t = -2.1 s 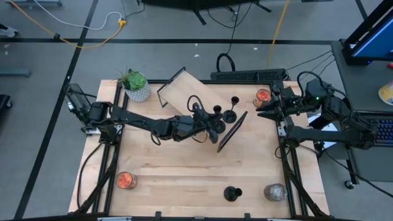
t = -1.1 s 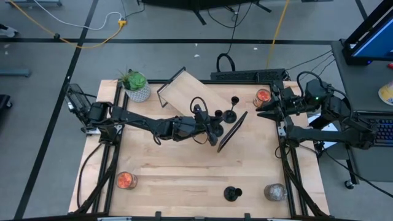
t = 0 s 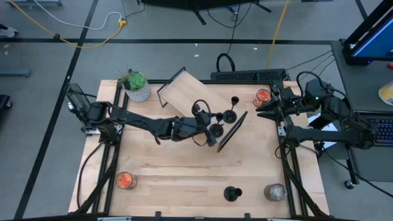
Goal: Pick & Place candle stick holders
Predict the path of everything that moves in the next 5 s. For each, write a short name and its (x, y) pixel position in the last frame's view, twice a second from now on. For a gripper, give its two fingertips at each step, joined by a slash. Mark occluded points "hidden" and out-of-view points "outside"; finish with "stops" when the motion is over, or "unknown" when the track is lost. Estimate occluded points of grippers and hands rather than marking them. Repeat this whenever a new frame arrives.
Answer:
robot's left gripper: (218, 114)/(223, 124) (205, 119)/(211, 130) (195, 133)/(201, 143) (186, 134)/(193, 144) (176, 135)/(181, 146) (160, 136)/(162, 148) (151, 136)/(151, 147) stops
robot's right gripper: (256, 114)/(255, 110) (256, 114)/(255, 110) (255, 117)/(253, 113) (250, 142)/(248, 139) (241, 165)/(239, 160) (239, 181)/(239, 176) (242, 193)/(242, 188) stops

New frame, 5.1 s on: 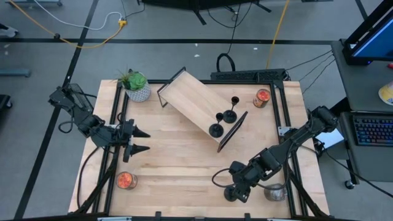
black candlestick holder: (233, 193) (221, 177) (209, 160) (202, 141) (211, 111) (218, 88) (217, 92) (216, 96) (214, 103) (214, 106) (215, 108)
robot's right gripper: (239, 193)/(243, 186) (239, 190)/(239, 190) (219, 184)/(219, 183) (224, 124)/(224, 124) (239, 79)/(239, 79) (230, 84)/(230, 84) (224, 91)/(224, 91) (225, 92)/(225, 91) (223, 97)/(224, 97) (223, 101)/(223, 100) (224, 102)/(224, 102)

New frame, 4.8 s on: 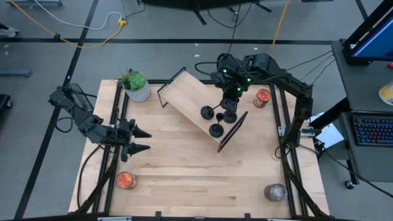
black candlestick holder: (214, 109) (215, 108) (216, 107) (218, 108) (220, 110) stops
robot's right gripper: (223, 103)/(223, 102) (225, 102)/(225, 101) (225, 102)/(225, 101) (227, 102)/(228, 102) (231, 106)/(231, 106) (232, 105)/(232, 105) (232, 103)/(232, 102) (230, 103)/(231, 101) (226, 100)/(227, 98) (229, 92)/(230, 90) (251, 92)/(252, 90)

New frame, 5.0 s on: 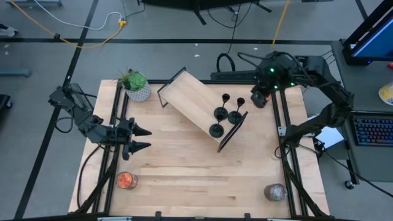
robot's left gripper: (153, 134)/(152, 145) (153, 134)/(152, 145) (153, 134)/(152, 144) (154, 118)/(155, 126) (167, 105)/(172, 111) (187, 100)/(193, 107) (199, 98)/(203, 107) (199, 96)/(203, 105) (207, 96)/(209, 106) (217, 101)/(218, 111) (219, 103)/(220, 114)
robot's right gripper: (251, 92)/(252, 90) (255, 111)/(255, 111) (245, 117)/(245, 117) (252, 106)/(252, 106) (259, 103)/(259, 103) (259, 105)/(259, 105) (264, 105)/(264, 105) (274, 105)/(274, 105) (269, 107)/(269, 107) stops

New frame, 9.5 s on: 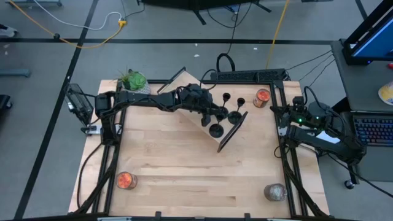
robot's left gripper: (219, 108)/(219, 112) (222, 104)/(223, 112) (223, 103)/(224, 111) (224, 103)/(225, 110) (224, 105)/(225, 110) (224, 108)/(224, 110) (222, 111)/(222, 112) (222, 110)/(223, 112) (223, 110)/(223, 111) (222, 109)/(222, 110) (222, 98)/(222, 102)

